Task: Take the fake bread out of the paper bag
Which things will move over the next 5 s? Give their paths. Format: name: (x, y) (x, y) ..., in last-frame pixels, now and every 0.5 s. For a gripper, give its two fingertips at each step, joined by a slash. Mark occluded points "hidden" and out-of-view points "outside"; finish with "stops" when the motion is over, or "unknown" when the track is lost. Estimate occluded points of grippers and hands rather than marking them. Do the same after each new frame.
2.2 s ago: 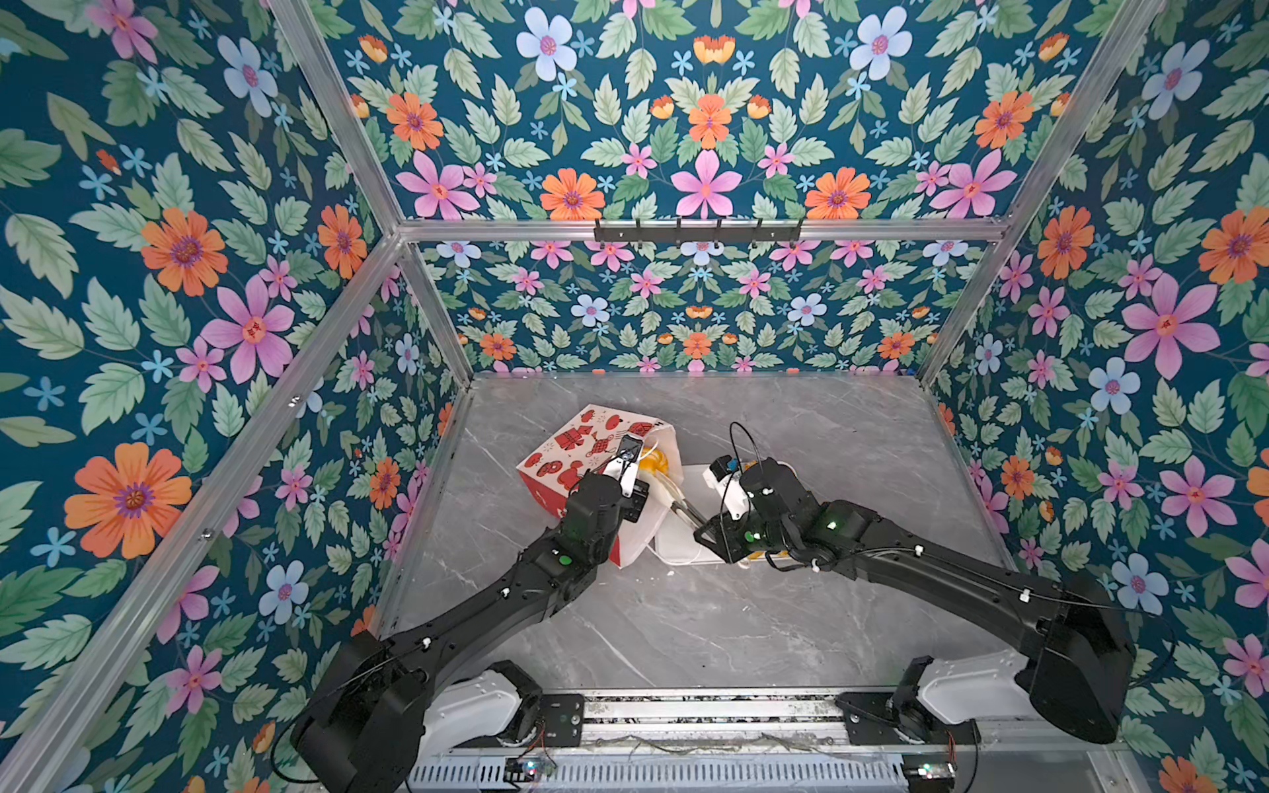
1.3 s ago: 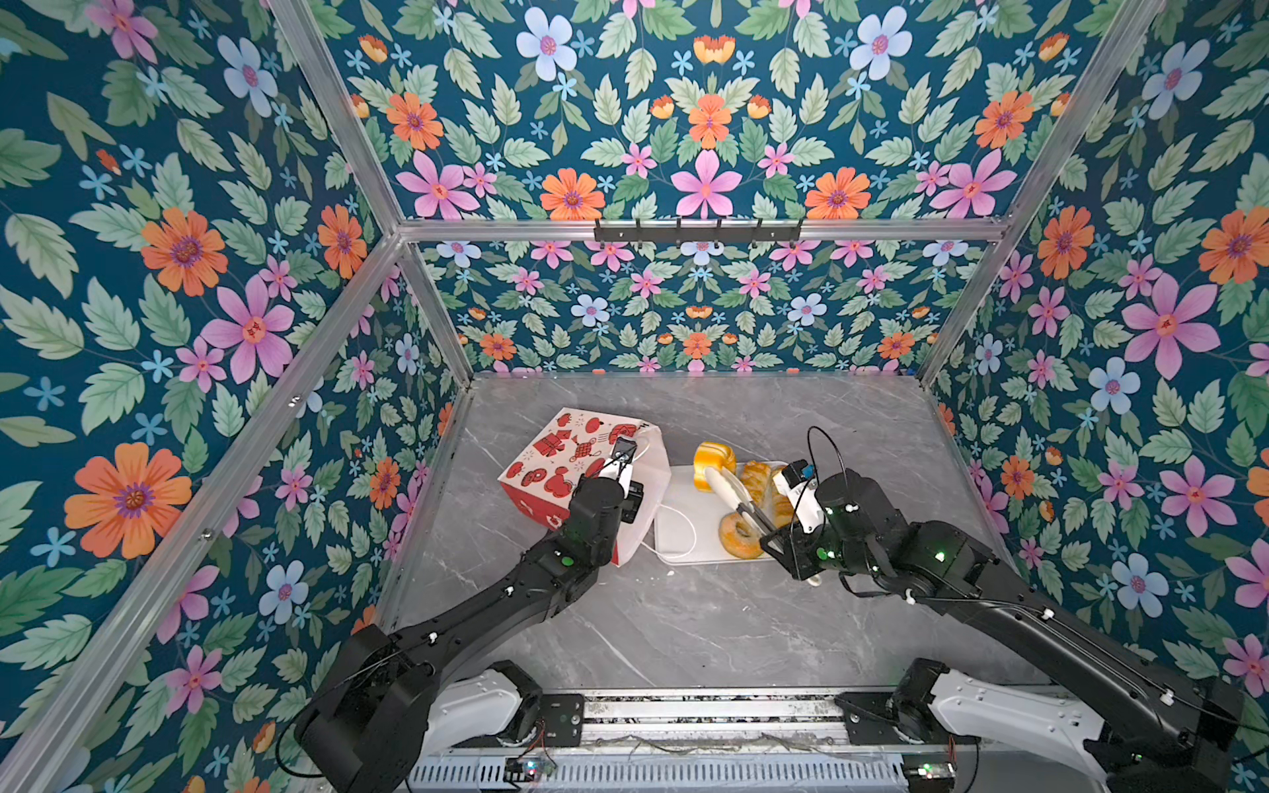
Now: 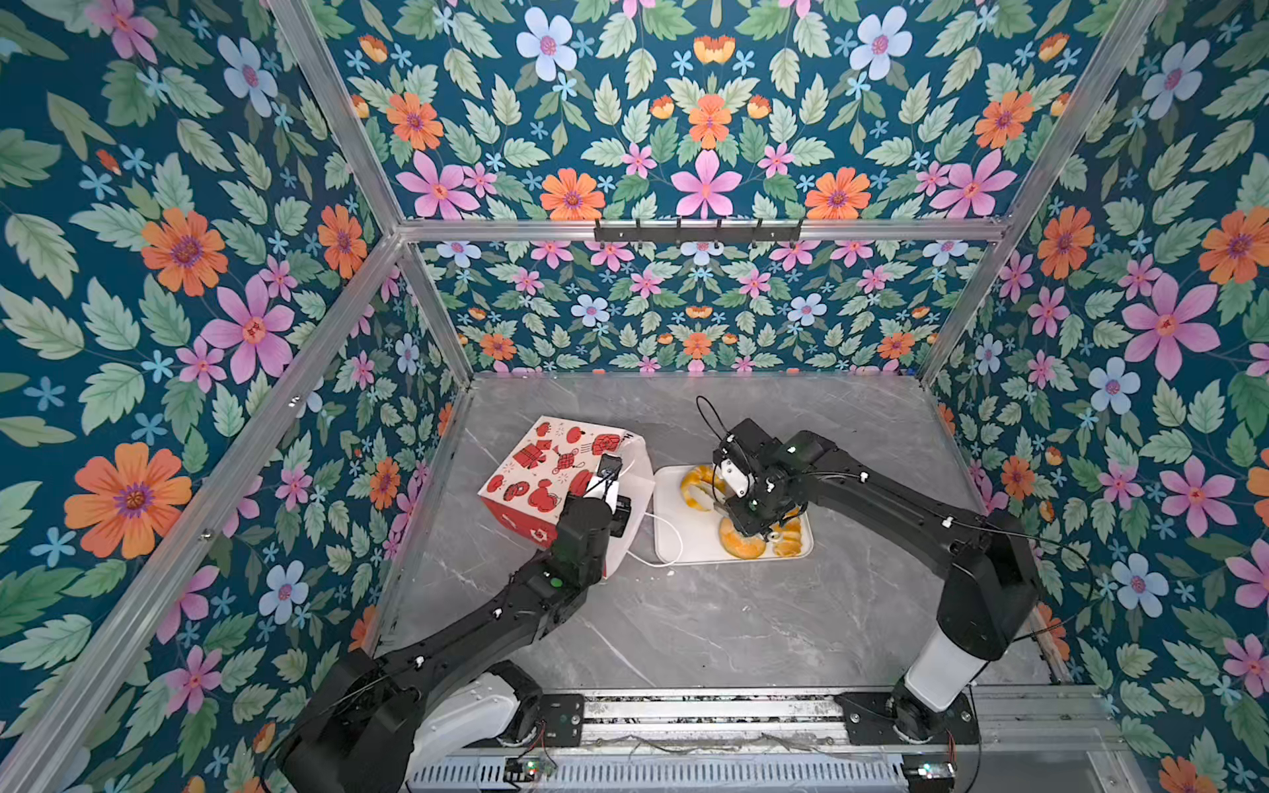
red and white paper bag: (569, 490) (569, 490) (570, 489) (584, 481) (603, 474) (611, 474) (617, 476) (616, 476) (614, 476) stops
metal tongs with white tips: (744, 508) (746, 508) (740, 510) (741, 517) (711, 521) (673, 523) (646, 515) (634, 511) (634, 510) (654, 514) (694, 523)
robot's left gripper: (604, 476)/(604, 476) (604, 475)/(604, 475) (603, 473)/(603, 473) (616, 466)/(616, 466) (638, 462)/(638, 462) (641, 465)/(641, 465) (646, 464)/(646, 464) (649, 466)/(649, 466) (648, 468)/(648, 468) (642, 469)/(642, 469) (636, 464)/(636, 464)
robot's right gripper: (740, 526)/(751, 520) (747, 523)/(764, 515) (726, 528)/(741, 522) (742, 530)/(756, 525) (705, 551)/(717, 546) (662, 531)/(675, 528) (649, 528)/(663, 527) (640, 521)/(653, 522) (638, 521)/(647, 522) (659, 526)/(668, 526) (694, 531)/(703, 531)

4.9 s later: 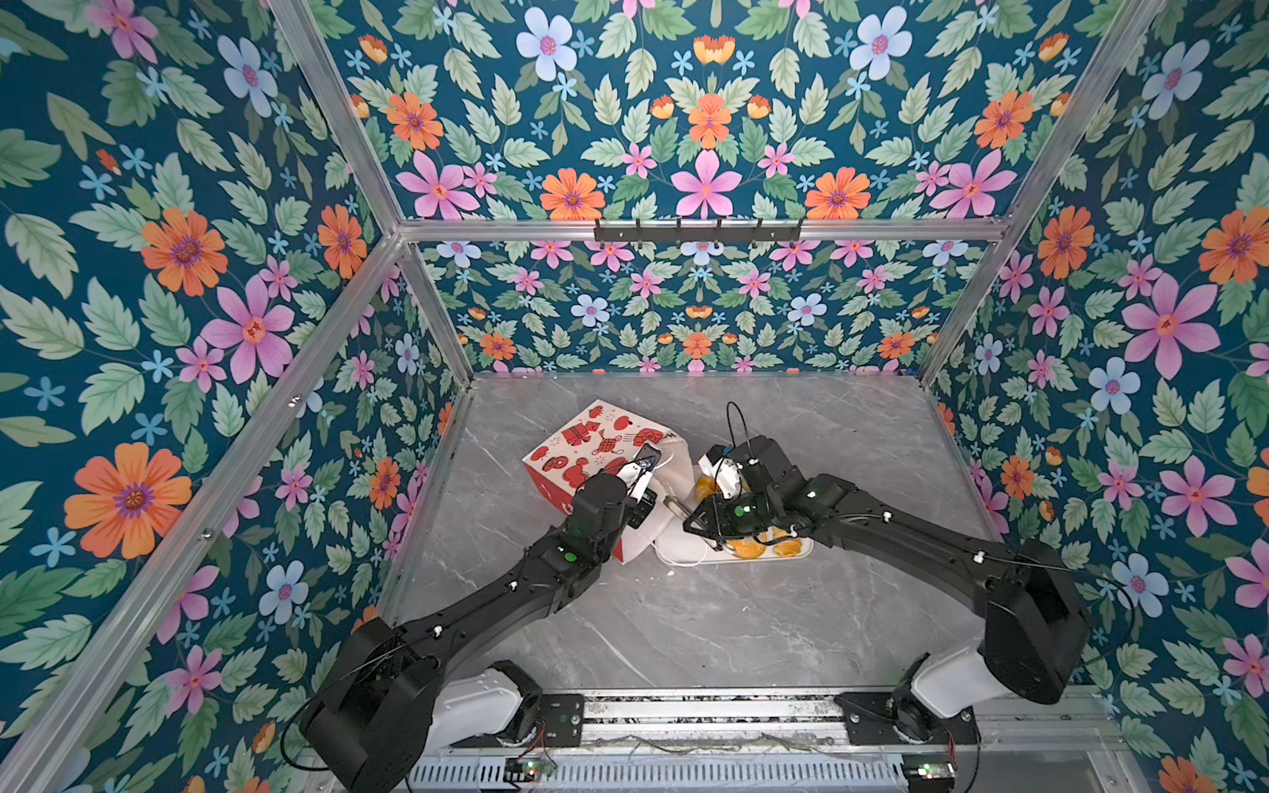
red and white paper bag: (609, 474) (591, 475) (562, 481) (549, 483) (547, 484) (548, 485) (563, 483) (581, 479) (591, 478) stops
metal tongs with white tips: (686, 517) (728, 540) (755, 539) (745, 535) (731, 533) (729, 532) (736, 525) (712, 521) (663, 523) (633, 518) (623, 510)
orange triangular pastry: hidden (670, 497) (698, 494) (688, 492) (679, 495) stops
robot's left gripper: (637, 466)/(637, 466) (622, 458)/(622, 458) (590, 459)/(590, 459) (575, 461)/(575, 461) (576, 464)/(576, 464) (577, 465)/(577, 465) (594, 461)/(594, 461) (612, 459)/(612, 459) (620, 462)/(620, 462) stops
robot's right gripper: (685, 526)/(694, 526) (729, 558)/(738, 556) (753, 555)/(763, 553) (749, 549)/(759, 547) (727, 548)/(735, 547) (732, 548)/(745, 546) (744, 540)/(759, 538) (712, 546)/(724, 542) (660, 530)/(672, 527) (632, 528)/(643, 530) (630, 517)/(639, 523)

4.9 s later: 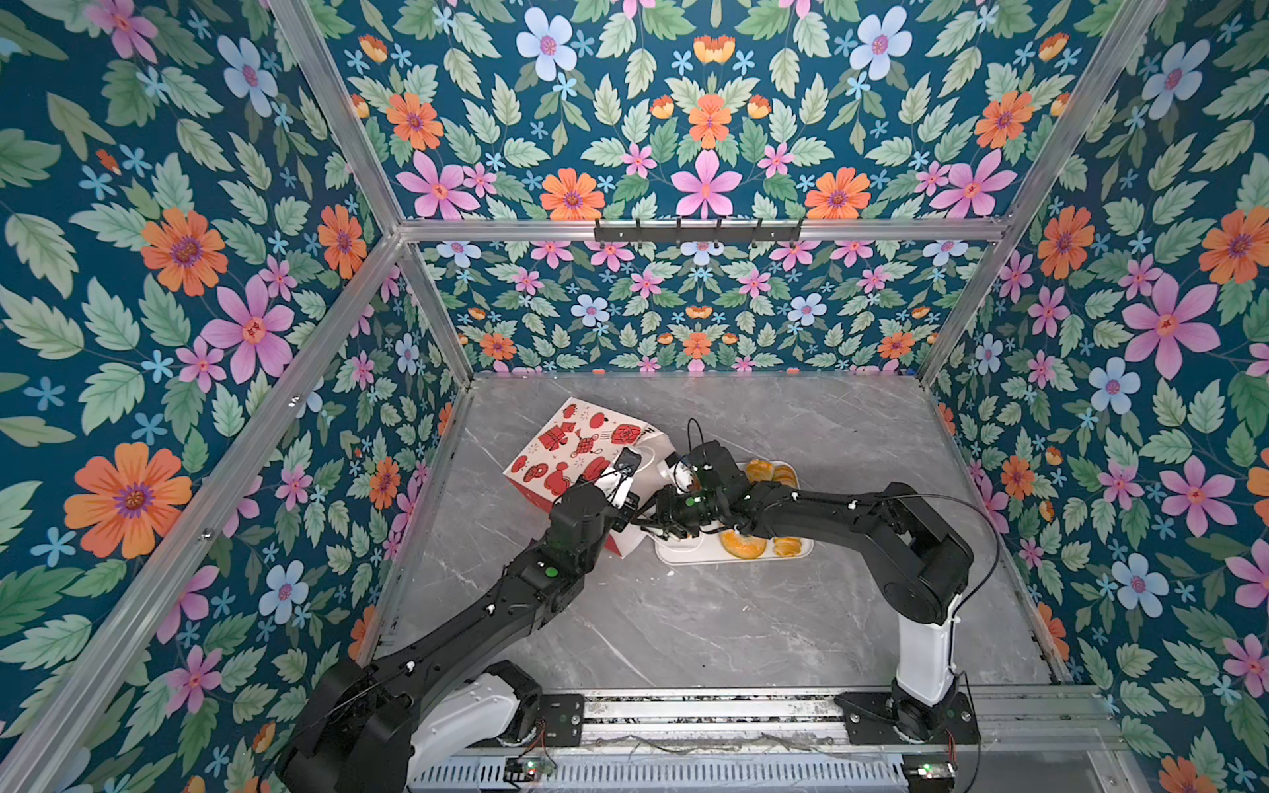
metal tongs with white tips: (625, 511) (617, 506) (614, 497) (609, 492) (613, 498) (629, 508) (653, 513) (671, 517) (694, 529) (719, 533) (748, 541)
yellow croissant: hidden hidden hidden hidden hidden hidden hidden hidden (638, 486) (653, 484) (680, 487)
robot's right gripper: (632, 519)/(641, 524) (627, 507)/(634, 514) (624, 495)/(631, 504) (616, 493)/(625, 503) (617, 503)/(623, 509) (633, 505)/(639, 511) (653, 516)/(659, 521) (670, 525)/(677, 528) (695, 539)/(702, 541) (718, 545)/(725, 546) (747, 558)/(755, 558)

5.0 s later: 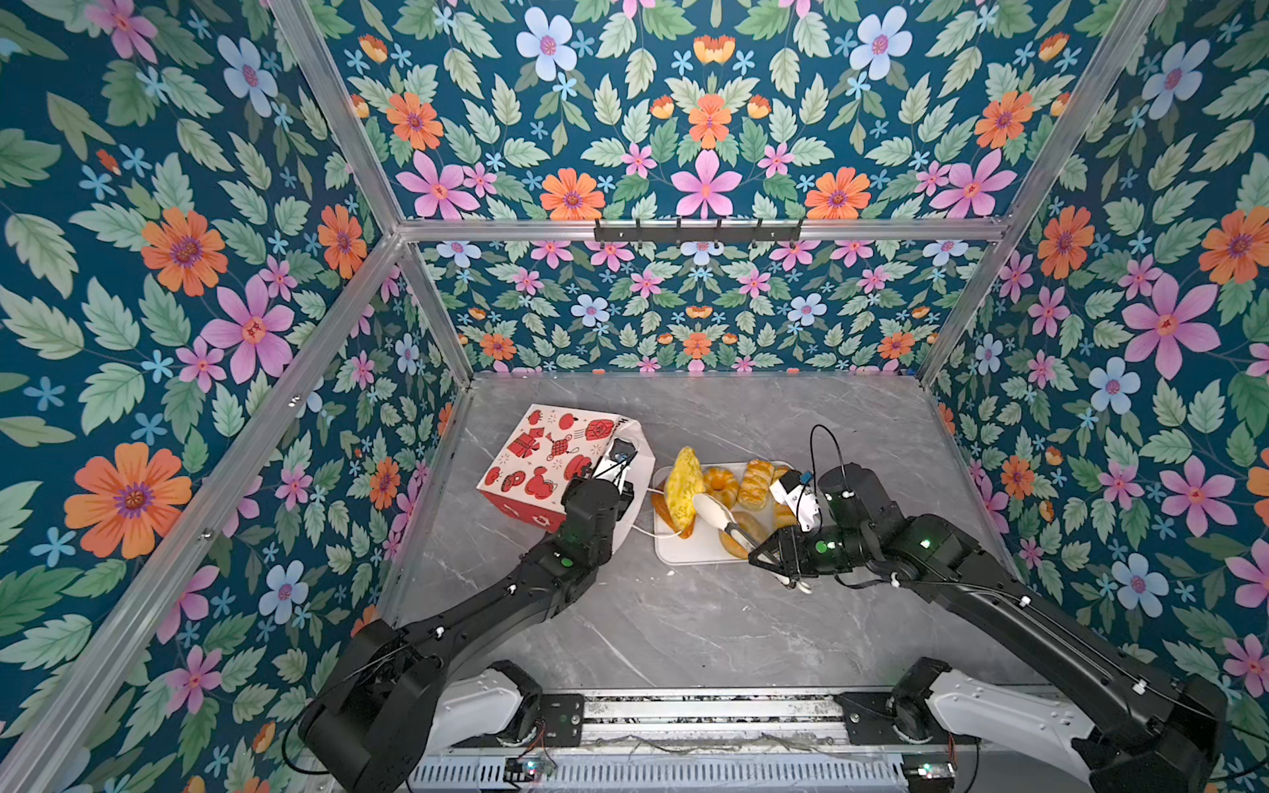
metal tongs with white tips: (749, 541) (796, 555) (829, 551) (826, 543) (811, 534) (797, 540) (797, 536) (800, 534) (801, 547) (795, 541) (768, 534)
yellow croissant: (682, 488) (735, 498) (783, 504) (785, 507) (778, 506) (770, 504) (768, 500) (764, 501) stops
robot's right gripper: (749, 559)/(757, 559) (794, 572)/(805, 572) (833, 574)/(846, 573) (829, 566)/(842, 564) (817, 559)/(830, 555) (798, 561)/(810, 558) (791, 555)/(807, 552) (791, 550)/(805, 548) (801, 568)/(815, 567) (793, 557)/(806, 555) (763, 549)/(775, 547)

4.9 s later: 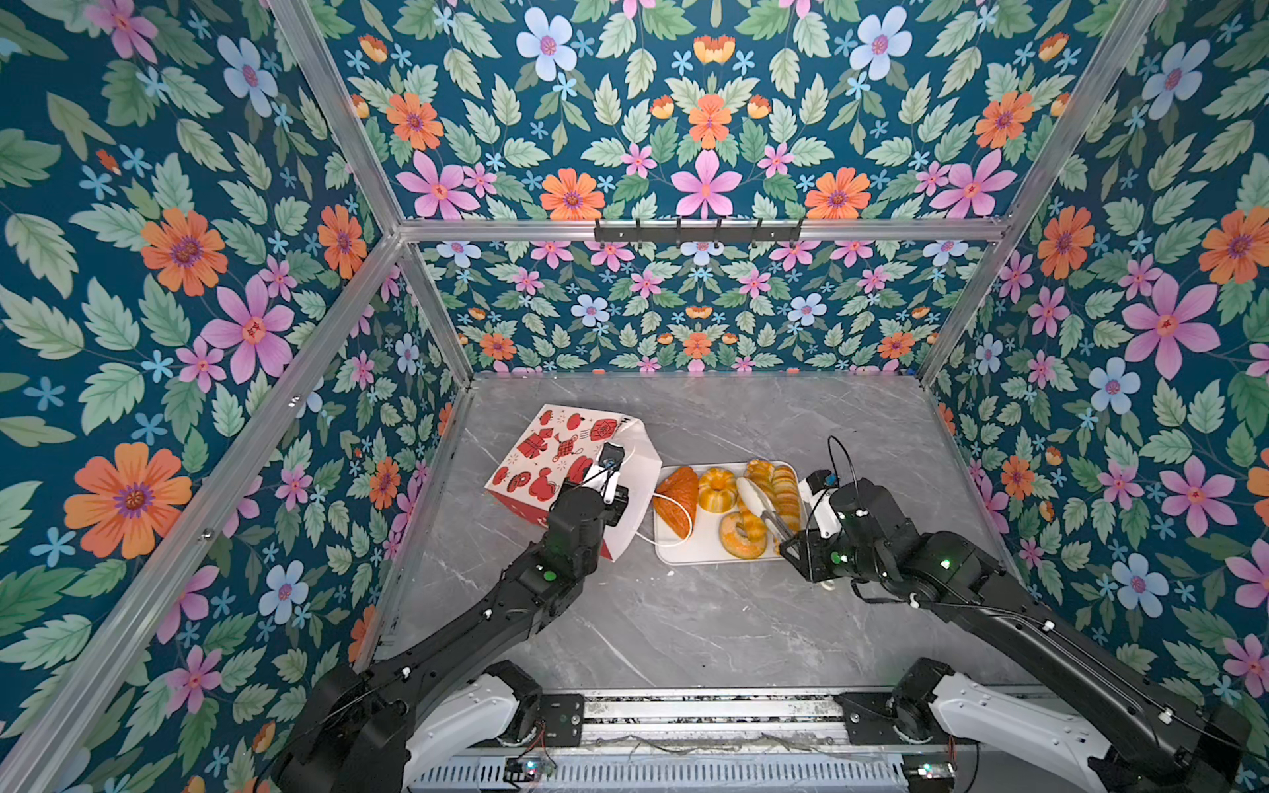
red and white paper bag: (575, 478) (599, 470) (615, 474) (617, 476) (618, 475) (622, 467) (627, 464) (630, 462) (635, 465) (633, 465) (621, 460)
metal tongs with white tips: (783, 533) (706, 535) (670, 531) (648, 520) (643, 519) (649, 522) (643, 515) (639, 505) (650, 509) (679, 514) (727, 526)
striped yellow roll: hidden hidden hidden hidden hidden hidden hidden hidden hidden (654, 474) (683, 478)
robot's left gripper: (601, 462)/(601, 462) (619, 456)/(619, 456) (637, 468)/(637, 468) (640, 474)/(640, 474) (639, 473)/(639, 473) (641, 461)/(641, 461) (649, 459)/(649, 459) (652, 461)/(652, 461) (650, 462)/(650, 462) (645, 459)/(645, 459) (638, 451)/(638, 451)
robot's right gripper: (779, 550)/(791, 548) (702, 553)/(712, 549) (672, 543)/(681, 540) (648, 531)/(663, 529) (647, 532)/(662, 530) (646, 530)/(662, 529) (639, 524)/(655, 524) (634, 521)/(649, 521) (644, 523)/(652, 523) (675, 529)/(683, 529) (727, 547)/(736, 546)

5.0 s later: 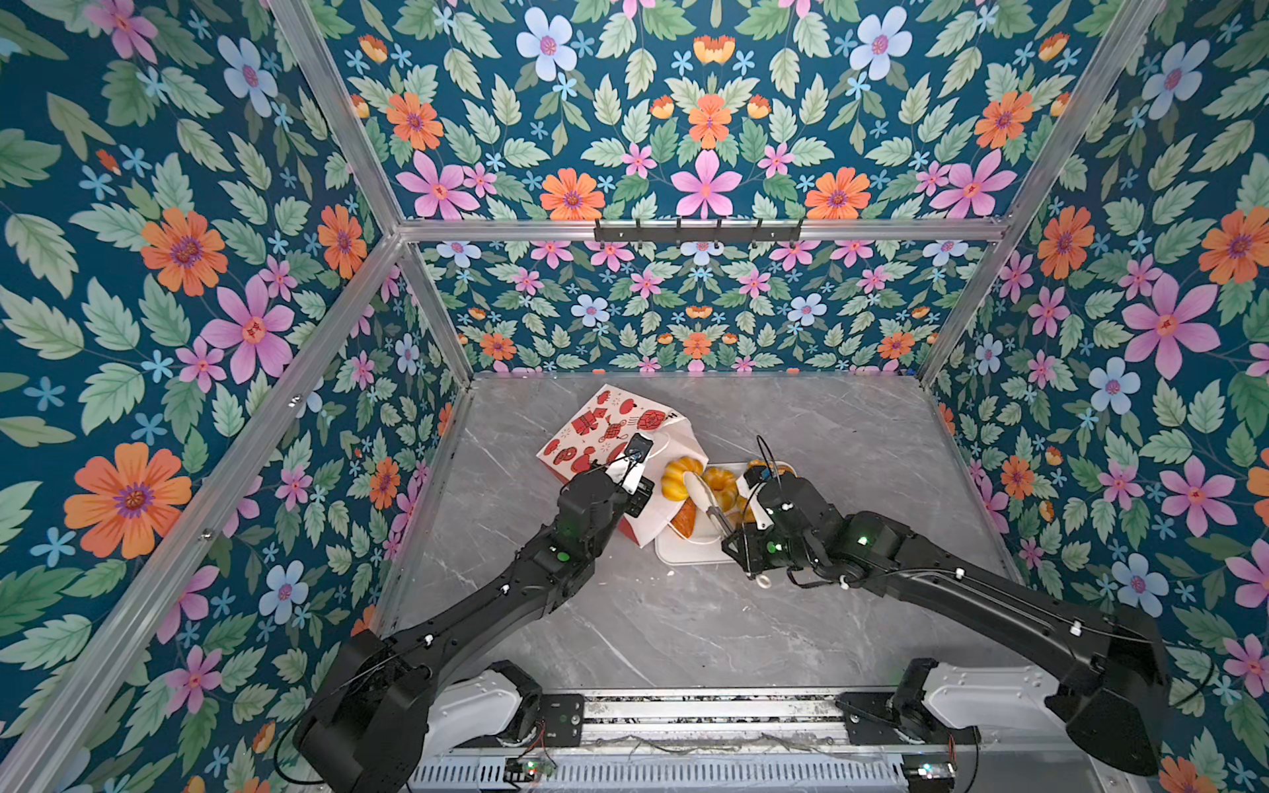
red and white paper bag: (623, 460) (606, 454) (581, 452) (572, 457) (570, 459) (570, 460) (576, 456) (587, 450) (606, 448) (623, 447) (635, 450)
metal tongs with white tips: (724, 525) (772, 533) (772, 554) (766, 563) (763, 566) (763, 564) (803, 544) (864, 519) (870, 515) stops
striped yellow roll: (680, 478) (725, 474) (722, 502) (718, 520) stops
robot's left gripper: (639, 451)/(639, 451) (620, 444)/(620, 444) (587, 443)/(587, 443) (582, 447)/(582, 447) (583, 450)/(583, 450) (588, 450)/(588, 450) (588, 450)/(588, 450) (584, 438)/(584, 438) (579, 429)/(579, 429) (598, 427)/(598, 427) (611, 430)/(611, 430)
robot's right gripper: (724, 545)/(733, 544) (771, 551)/(781, 550) (772, 573)/(781, 570) (768, 584)/(777, 581) (763, 588)/(772, 585) (763, 586)/(782, 578) (775, 567)/(794, 560) (857, 533)/(875, 537) (866, 516)/(882, 521) (859, 514)/(907, 531) (858, 508)/(907, 527)

